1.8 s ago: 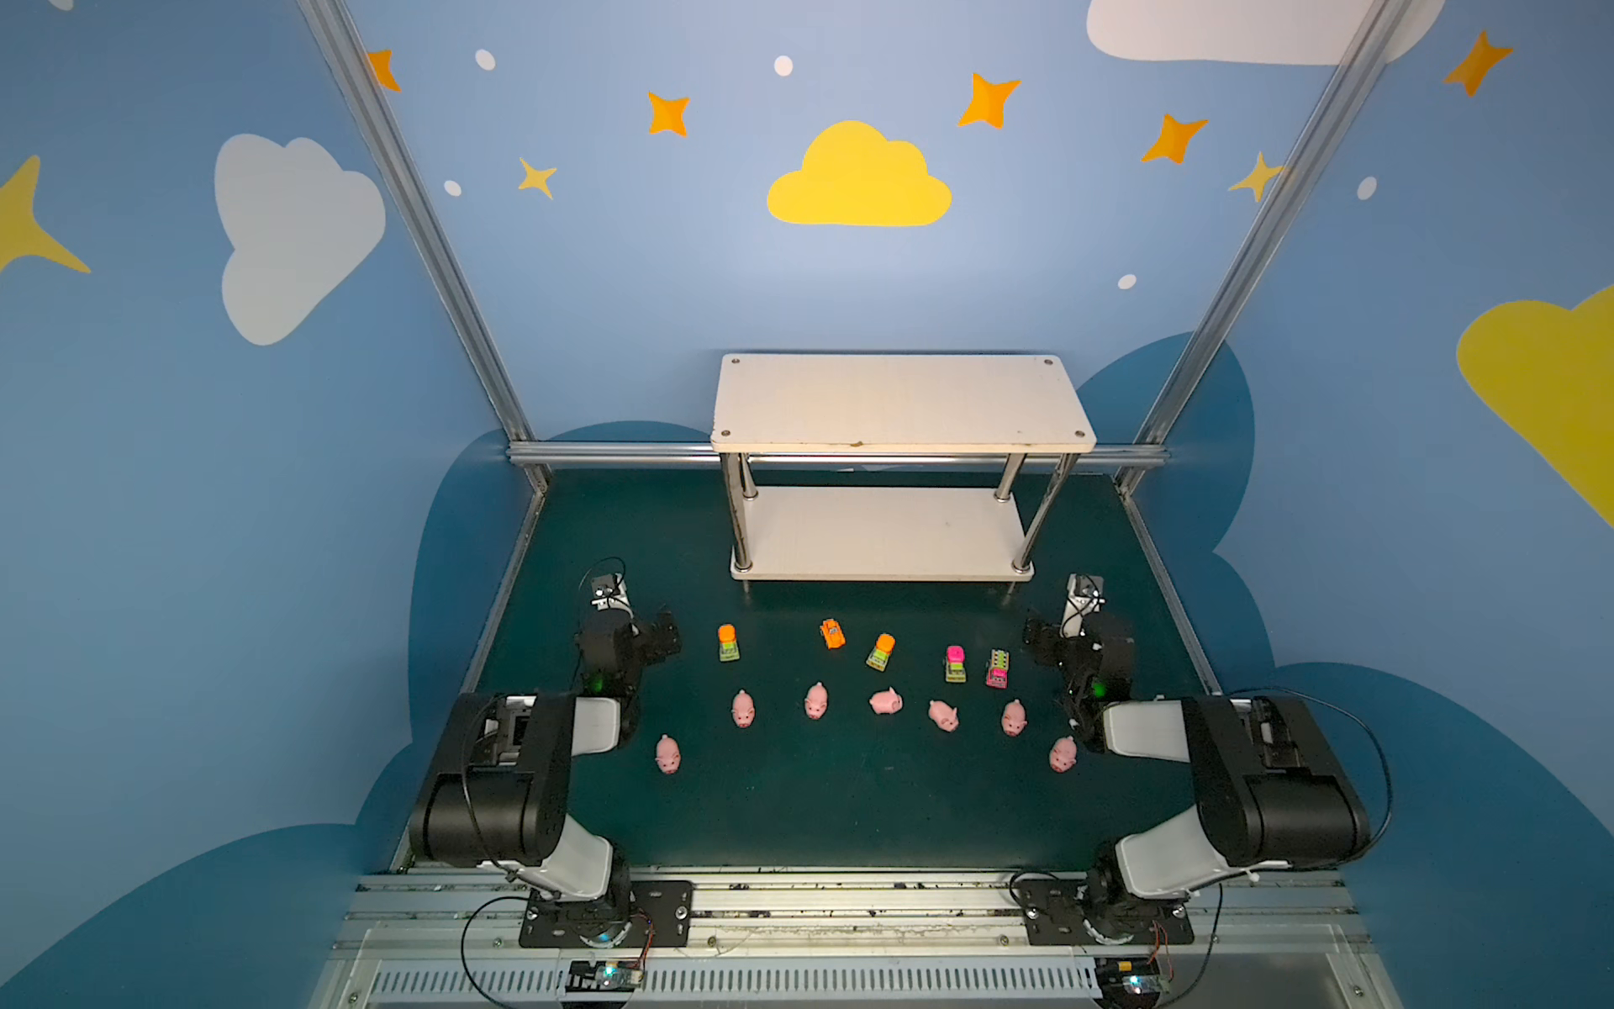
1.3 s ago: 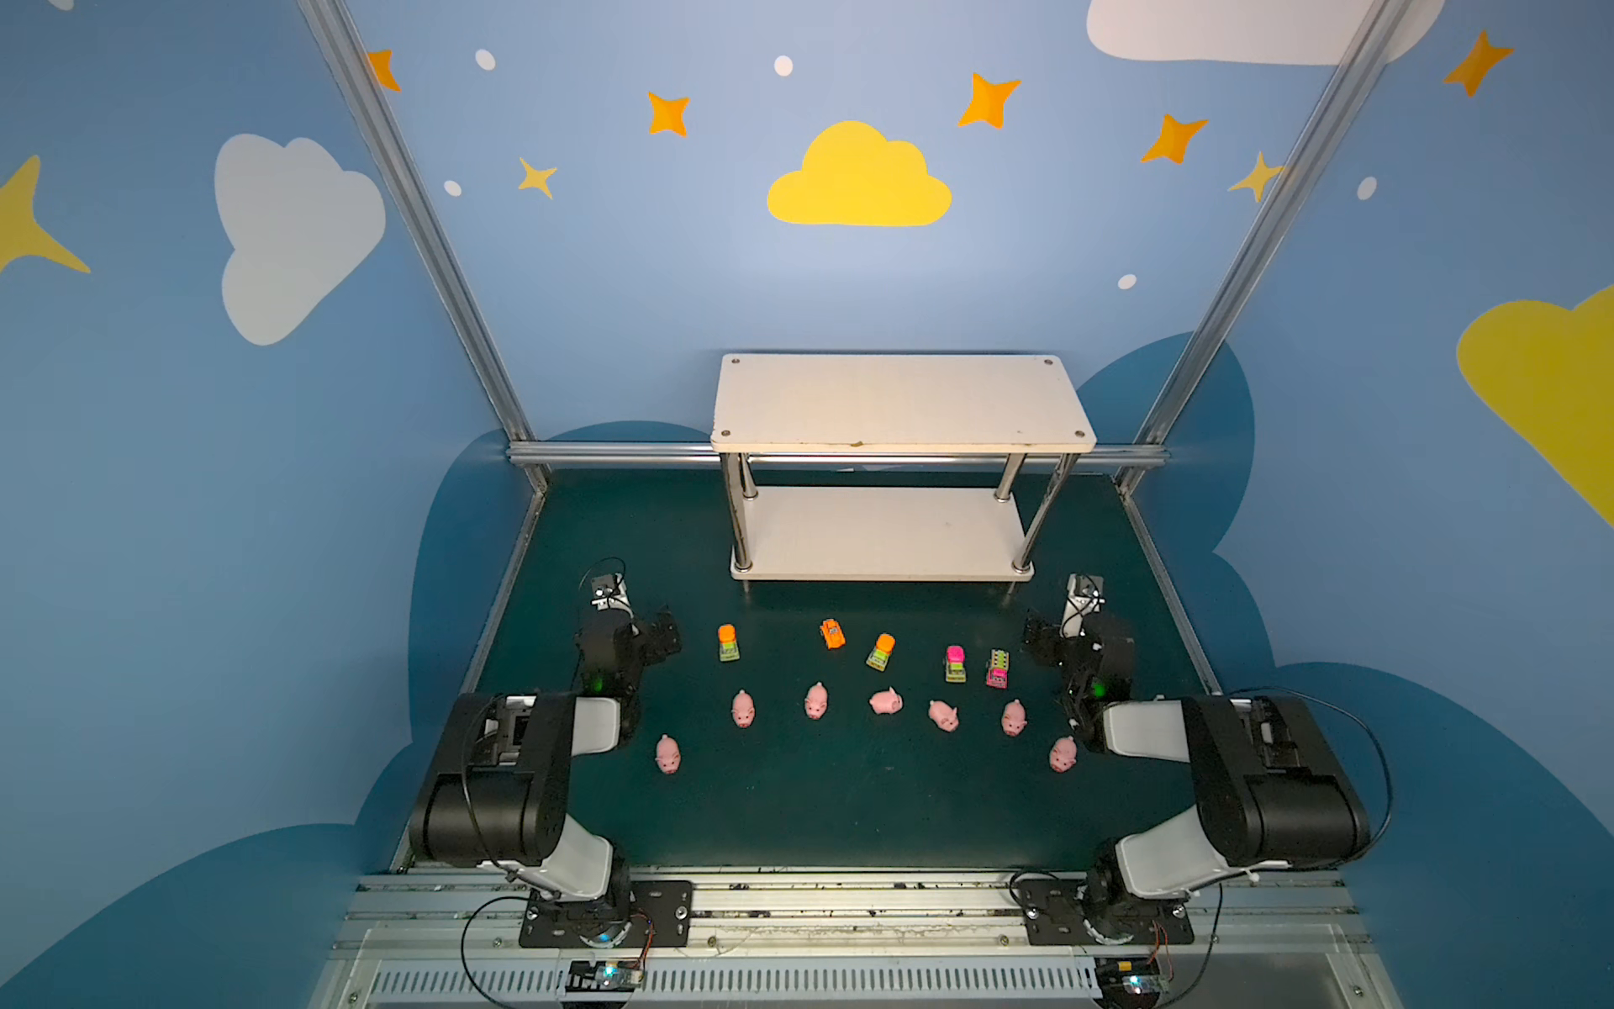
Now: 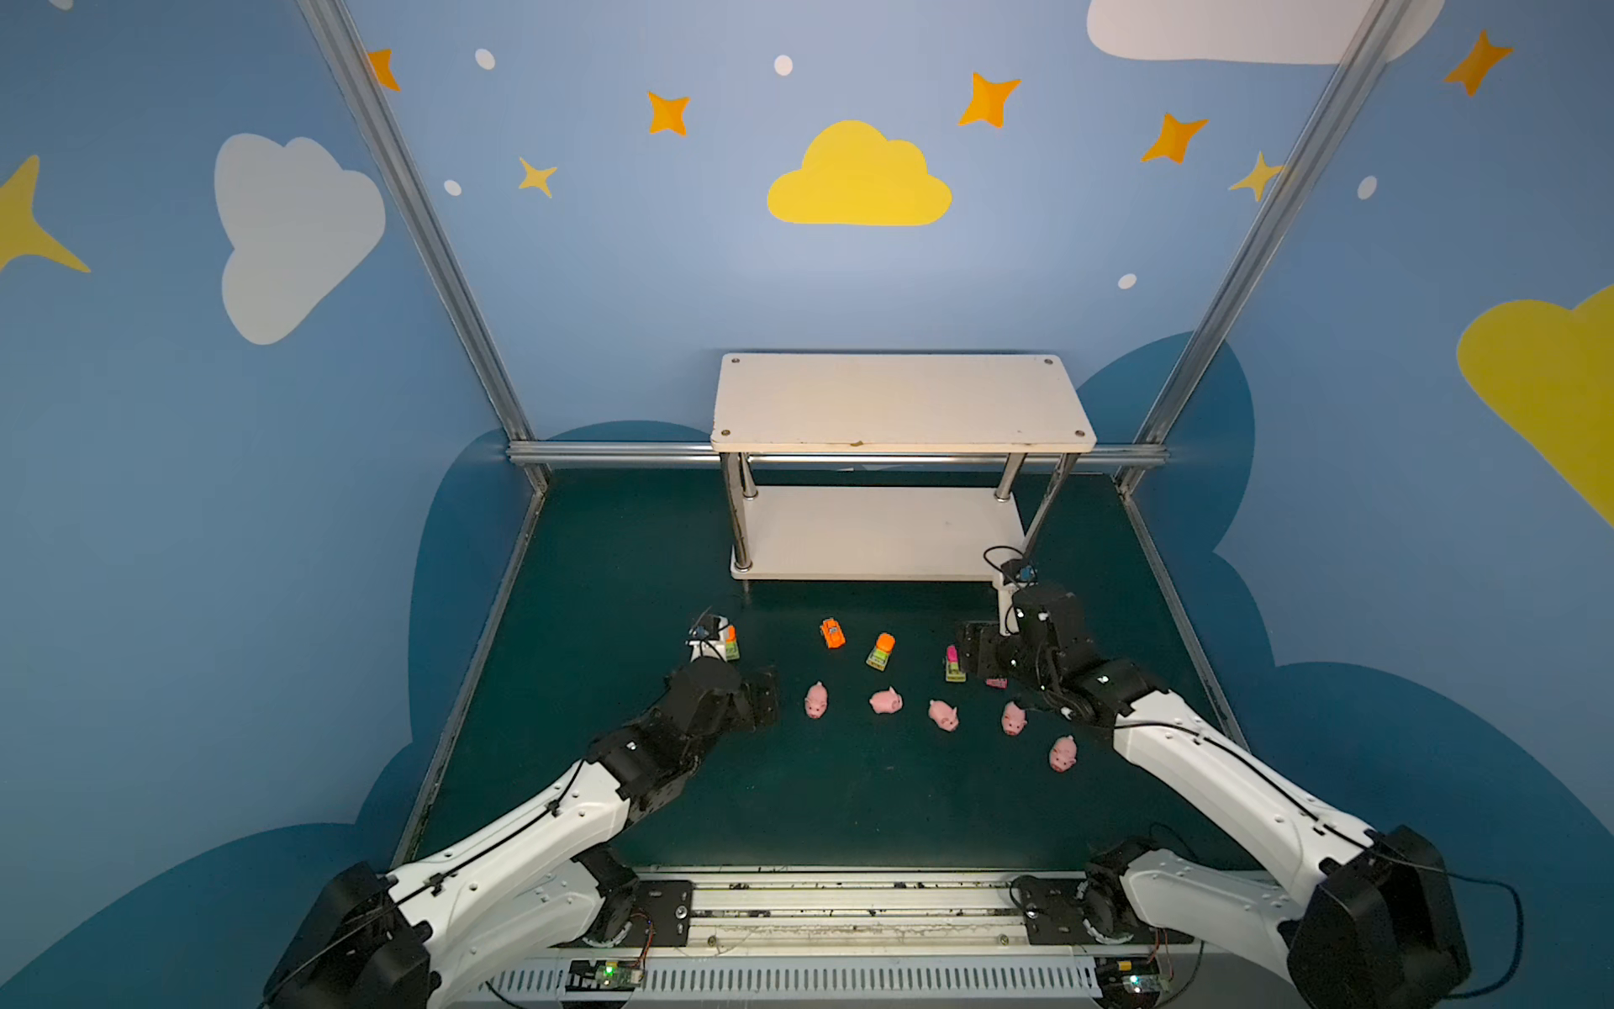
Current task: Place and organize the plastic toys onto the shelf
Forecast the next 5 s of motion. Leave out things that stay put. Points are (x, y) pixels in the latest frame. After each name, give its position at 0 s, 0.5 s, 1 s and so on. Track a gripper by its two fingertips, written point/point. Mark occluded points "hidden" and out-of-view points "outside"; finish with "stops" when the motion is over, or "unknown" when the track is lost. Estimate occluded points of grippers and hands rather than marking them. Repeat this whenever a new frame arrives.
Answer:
green toy truck with pink drum: (956, 663) (956, 663) (956, 663) hidden hidden hidden (994, 479) (1004, 454) hidden hidden hidden
left gripper: (744, 676)/(779, 676) (768, 724)/(803, 736) (795, 727)/(831, 745) (806, 722)/(842, 740) (813, 712)/(849, 730) (822, 696)/(859, 715) (831, 680)/(869, 700) (839, 665)/(876, 685) (850, 651)/(888, 669) (850, 635)/(890, 651) (831, 638)/(873, 652)
right gripper: (961, 641)/(996, 636) (949, 683)/(984, 678) (943, 688)/(978, 684) (943, 675)/(975, 673) (949, 643)/(977, 643) (965, 579)/(991, 579) (980, 515)/(1006, 515) (1000, 434)/(1025, 434) (1015, 405)/(1041, 405) (1012, 408)/(1050, 408) (1010, 444)/(1054, 444)

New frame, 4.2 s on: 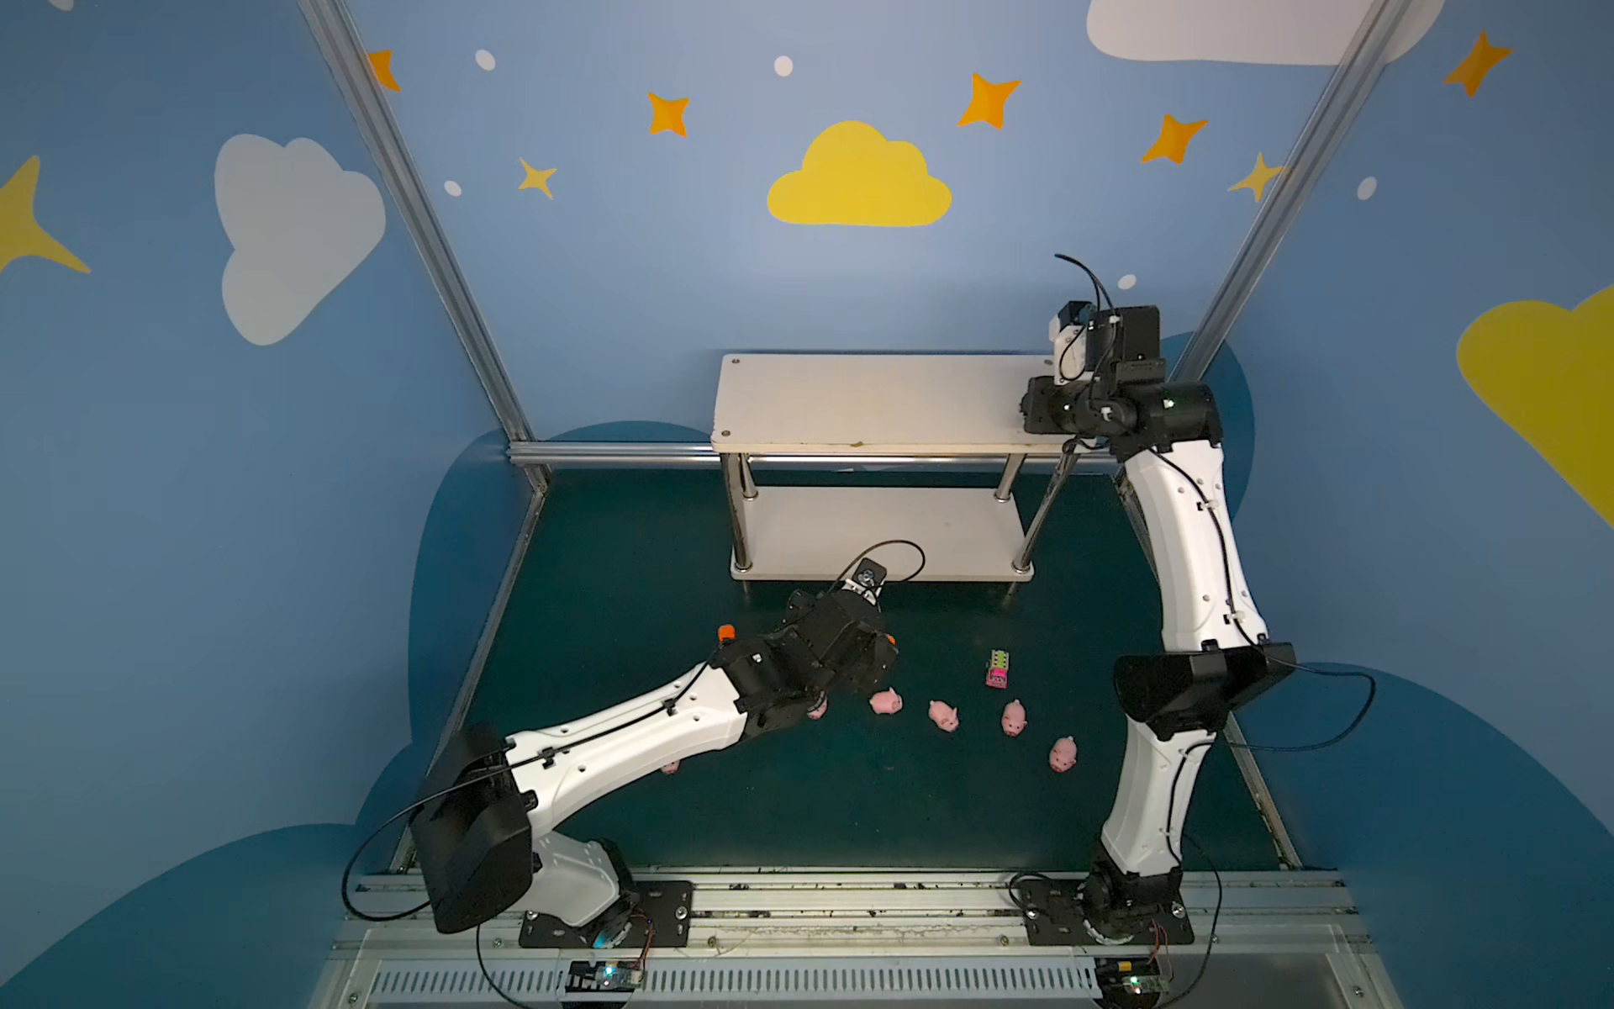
left gripper: (855, 646)/(893, 663) (847, 628)/(888, 643) (821, 645)/(863, 657) (798, 670)/(840, 681) (796, 721)/(833, 735) (817, 726)/(852, 743) (834, 712)/(869, 730) (828, 706)/(863, 724) (817, 704)/(852, 721) (807, 696)/(844, 712) (796, 675)/(832, 685)
right gripper: (1021, 406)/(1047, 406) (1006, 409)/(1052, 409) (1012, 467)/(1056, 467) (1009, 544)/(1051, 544) (985, 662)/(1022, 662) (997, 668)/(1032, 668) (987, 674)/(1022, 674) (984, 673)/(1016, 673) (974, 668)/(1000, 668) (959, 642)/(982, 642) (947, 599)/(970, 599)

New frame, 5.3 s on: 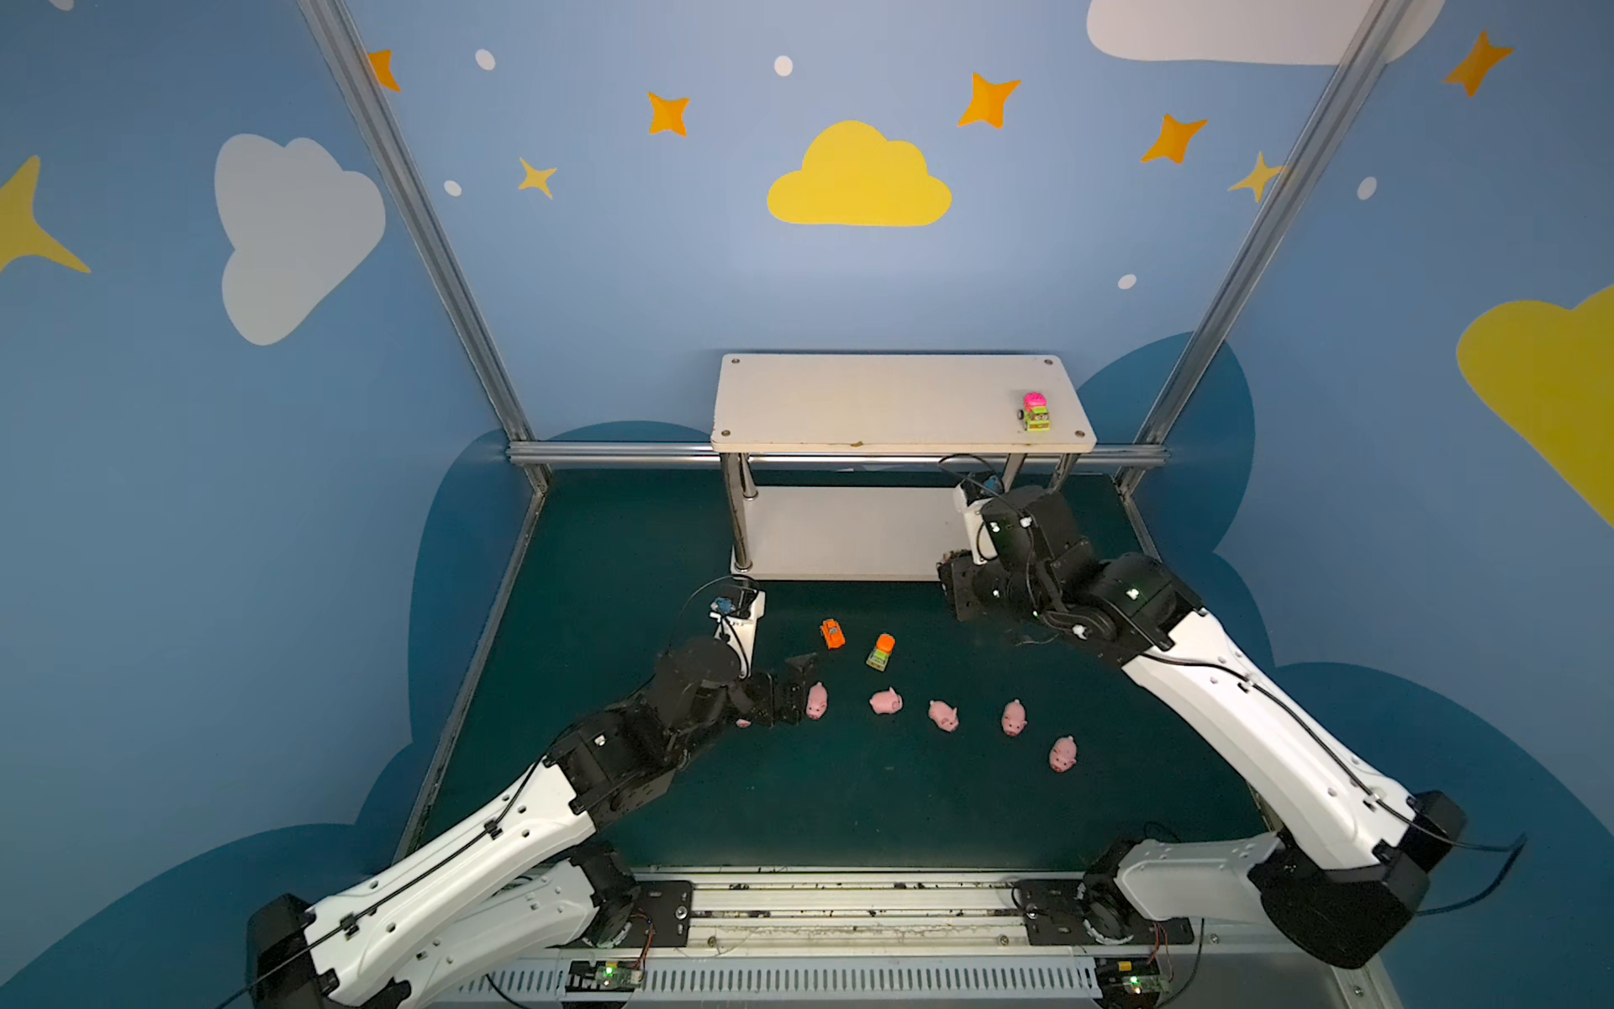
pink toy truck with green bed: hidden (968, 472) (978, 404) hidden hidden hidden (968, 409) stops
left gripper: (787, 658)/(822, 663) (792, 653)/(830, 653) (796, 644)/(836, 647) (793, 634)/(831, 638) (785, 626)/(822, 628) (773, 630)/(810, 628) (762, 633)/(797, 628) (752, 666)/(786, 666) (742, 698)/(775, 704) (735, 724)/(767, 734) (738, 721)/(770, 732)
right gripper: (941, 573)/(963, 573) (958, 482)/(984, 479) (966, 411)/(991, 409) (955, 412)/(982, 409) (950, 414)/(986, 411) (945, 414)/(986, 411) (941, 414)/(986, 411) (910, 521)/(950, 514) (879, 628)/(914, 617) (859, 711)/(890, 696) (881, 694)/(912, 680)

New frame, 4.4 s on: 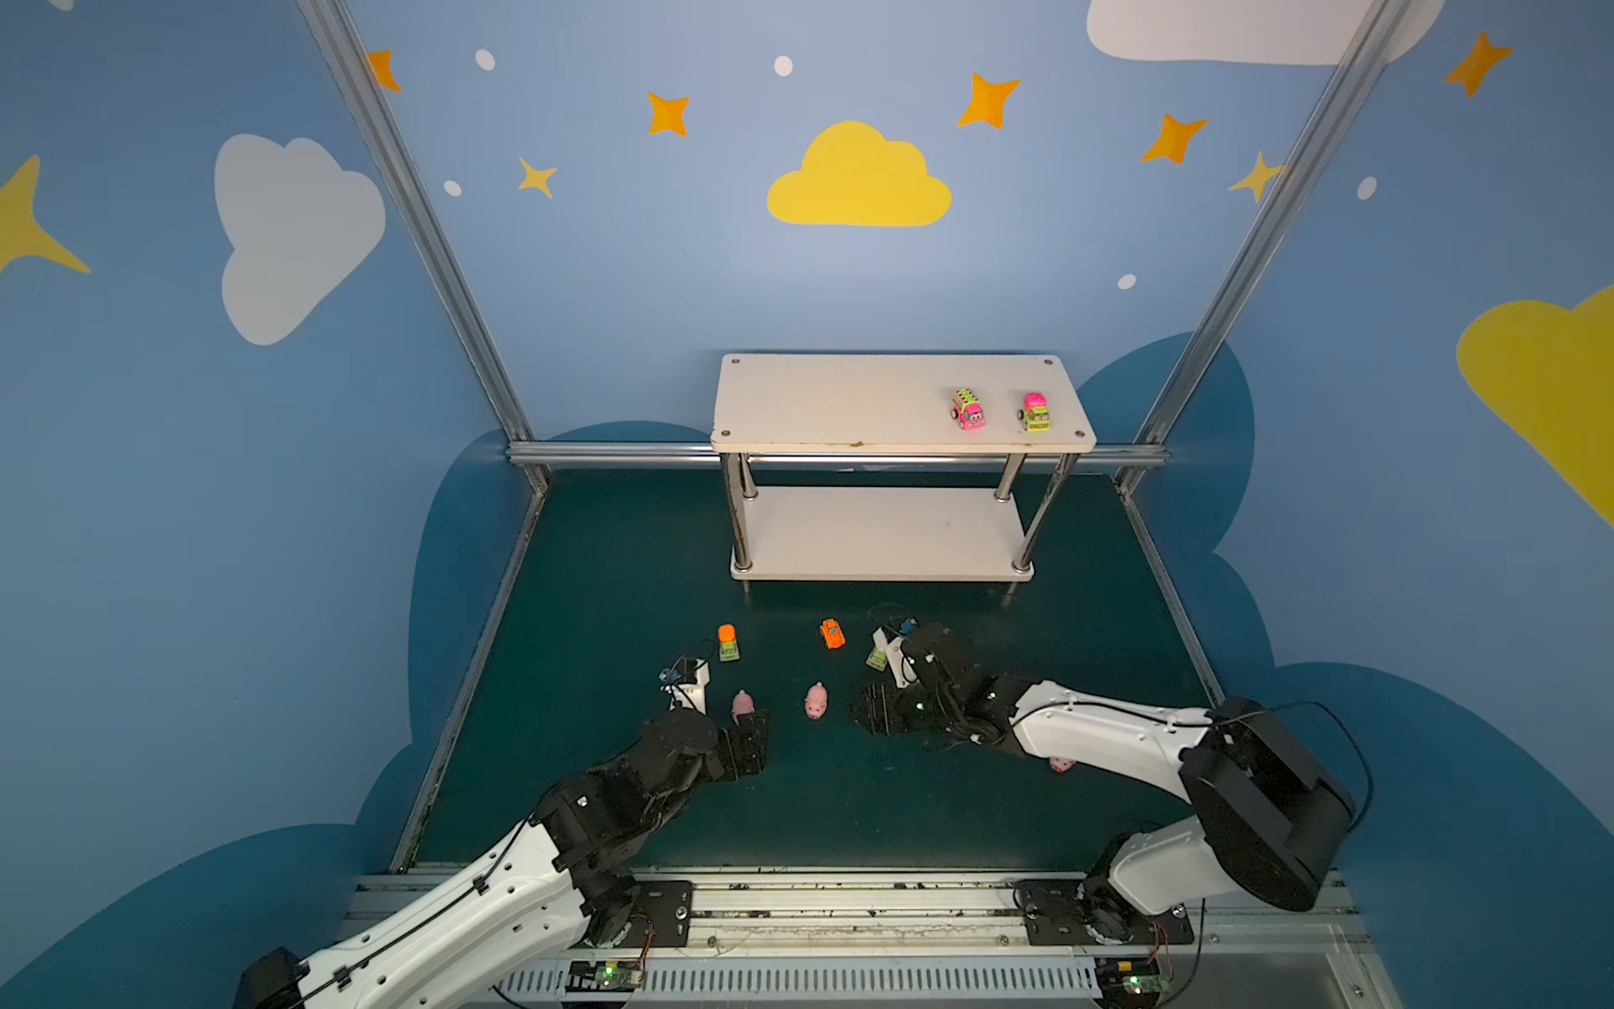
orange and green toy truck: (880, 651) (880, 651) (880, 651) (880, 651) hidden hidden hidden hidden hidden (925, 469) hidden
left gripper: (734, 724)/(767, 734) (737, 722)/(770, 732) (740, 720)/(773, 730) (737, 717)/(770, 727) (728, 711)/(763, 717) (722, 705)/(756, 708) (721, 704)/(754, 706) (733, 692)/(767, 692) (753, 666)/(789, 663) (782, 621)/(820, 618) (782, 616)/(820, 610)
right gripper: (855, 714)/(885, 699) (877, 697)/(907, 683) (899, 680)/(929, 667) (885, 663)/(917, 653) (868, 658)/(901, 652) (868, 654)/(892, 653) (864, 651)/(886, 651) (877, 638)/(900, 636) (895, 586)/(918, 583) (913, 479)/(938, 477) (898, 411)/(923, 409)

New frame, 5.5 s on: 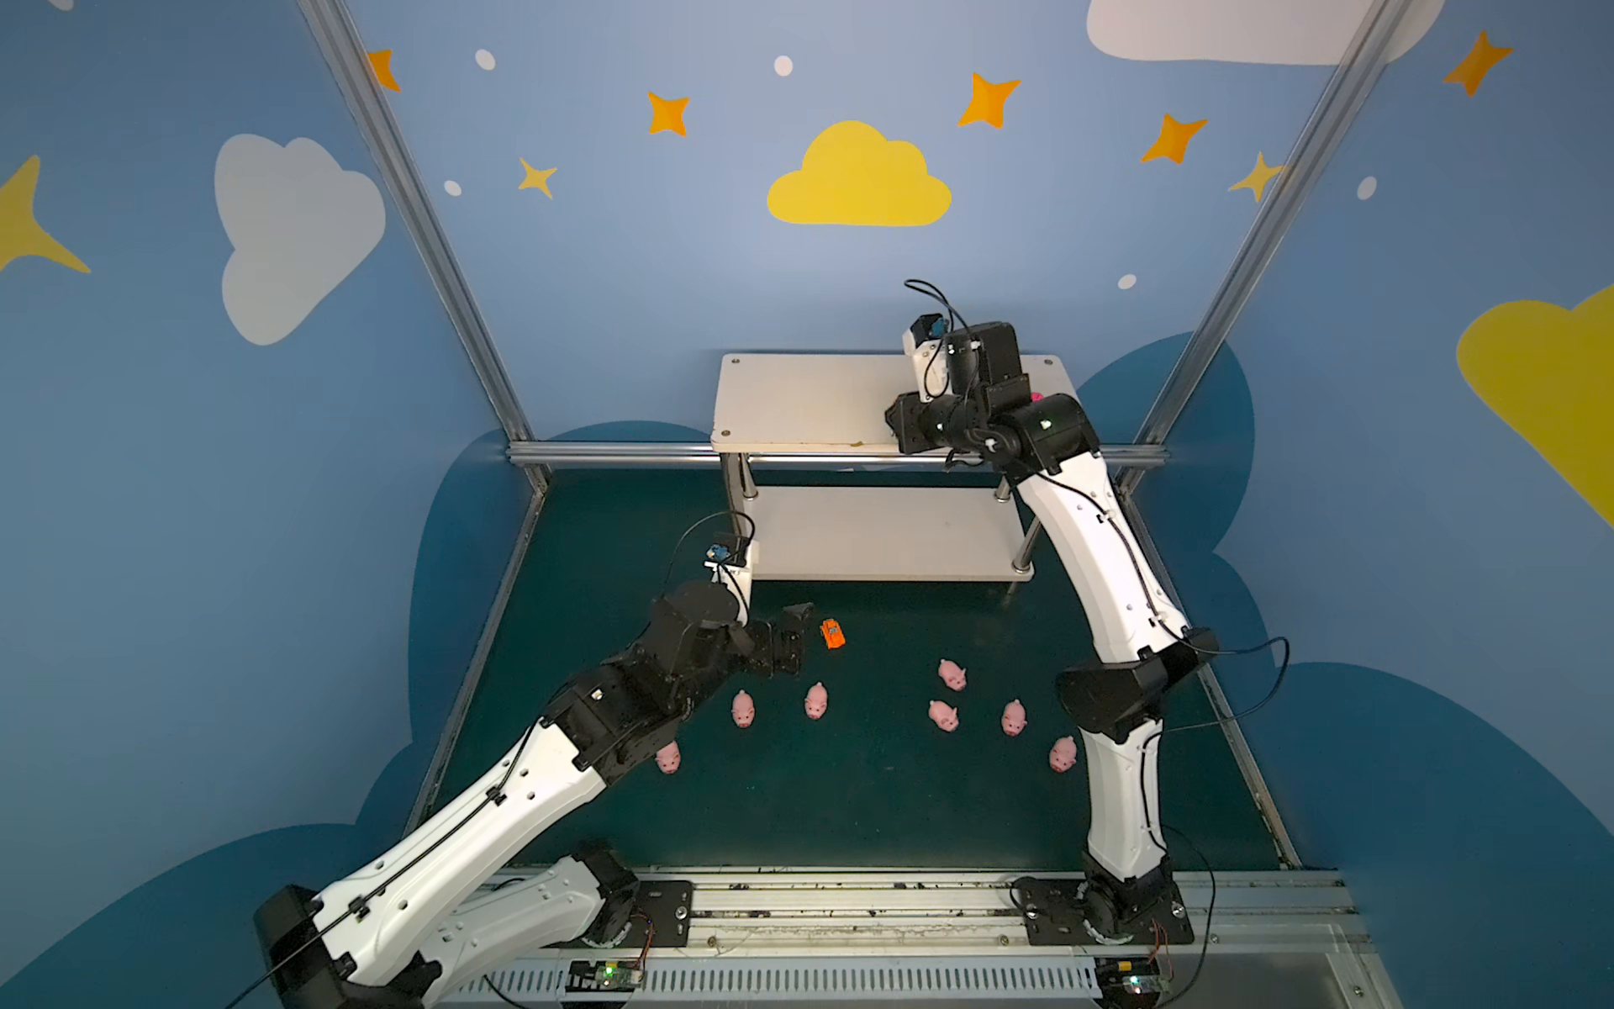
left gripper: (777, 610)/(815, 605) (774, 608)/(812, 605) (772, 608)/(810, 603) (766, 609)/(803, 604) (751, 626)/(786, 622) (734, 672)/(769, 674) (720, 694)/(755, 703) (707, 713)/(740, 725) (717, 692)/(752, 699) (730, 662)/(765, 667) (723, 660)/(758, 665)
right gripper: (888, 416)/(913, 414) (887, 414)/(916, 411) (879, 406)/(920, 404) (885, 411)/(930, 408) (924, 509)/(966, 503) (918, 660)/(953, 649) (902, 668)/(937, 655) (885, 681)/(917, 665) (907, 691)/(937, 673) stops

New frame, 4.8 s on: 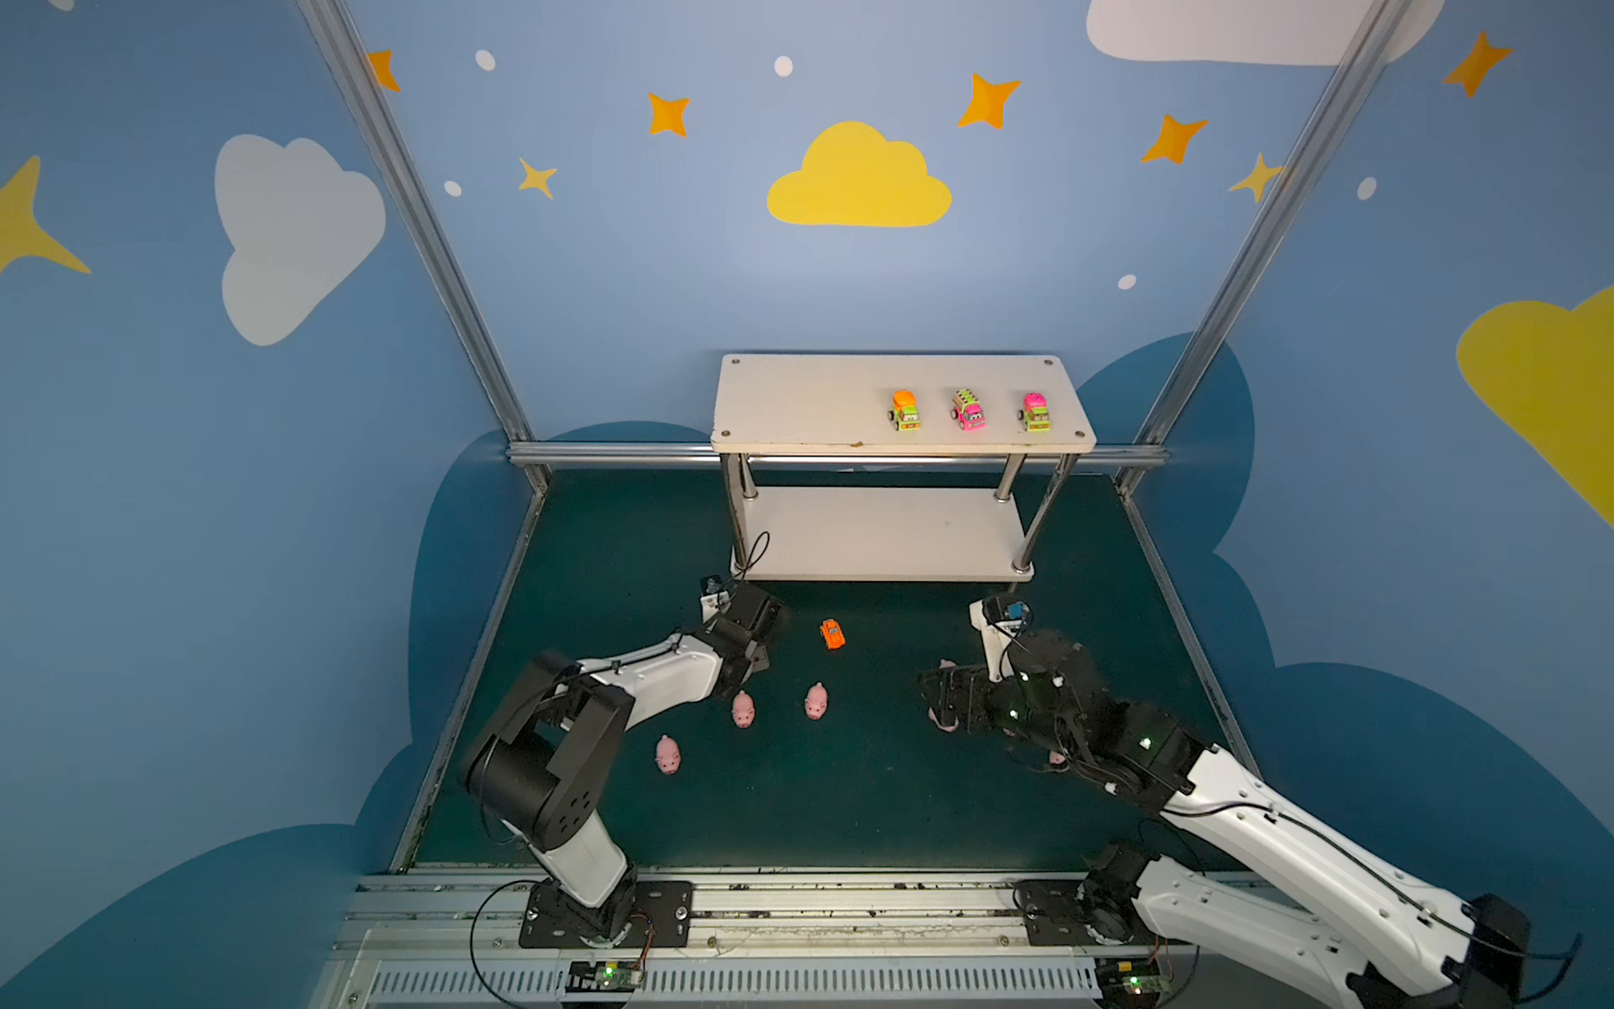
left gripper: (724, 661)/(759, 666) (721, 658)/(757, 663) (730, 657)/(757, 660) (743, 645)/(766, 647) (762, 614)/(785, 616) (776, 551)/(802, 554) (788, 476)/(816, 478) (770, 430)/(797, 432) (760, 421)/(790, 424) (753, 409)/(791, 410) (747, 396)/(791, 396)
right gripper: (915, 684)/(948, 668) (903, 689)/(936, 671) (903, 689)/(936, 671) (906, 685)/(939, 668) (917, 683)/(949, 666) (948, 700)/(965, 677) (959, 706)/(974, 681) (960, 705)/(976, 680) (945, 698)/(965, 676) stops

